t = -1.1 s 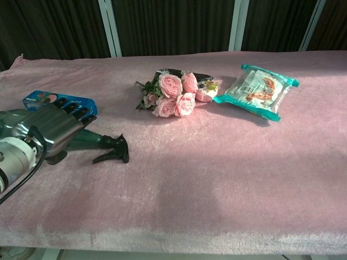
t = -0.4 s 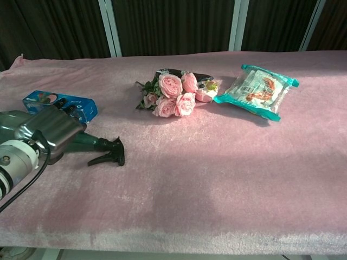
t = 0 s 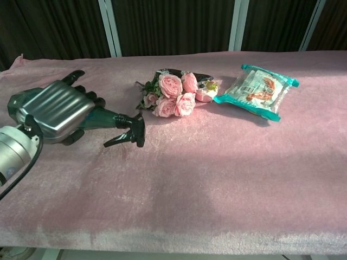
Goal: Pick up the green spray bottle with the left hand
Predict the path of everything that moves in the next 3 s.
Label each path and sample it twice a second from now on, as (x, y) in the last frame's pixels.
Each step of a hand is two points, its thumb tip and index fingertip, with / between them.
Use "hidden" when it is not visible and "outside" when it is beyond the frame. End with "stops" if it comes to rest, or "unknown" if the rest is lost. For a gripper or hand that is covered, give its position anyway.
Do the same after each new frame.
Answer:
green spray bottle: (72, 116) (66, 75) (52, 81) (51, 88) (51, 92) (49, 95) (46, 97)
left robot hand: (83, 131)/(103, 106) (72, 84)/(68, 45) (49, 77)/(40, 45) (47, 86)/(38, 54) (46, 91)/(36, 57) (46, 95)/(30, 56) (25, 102)/(13, 51)

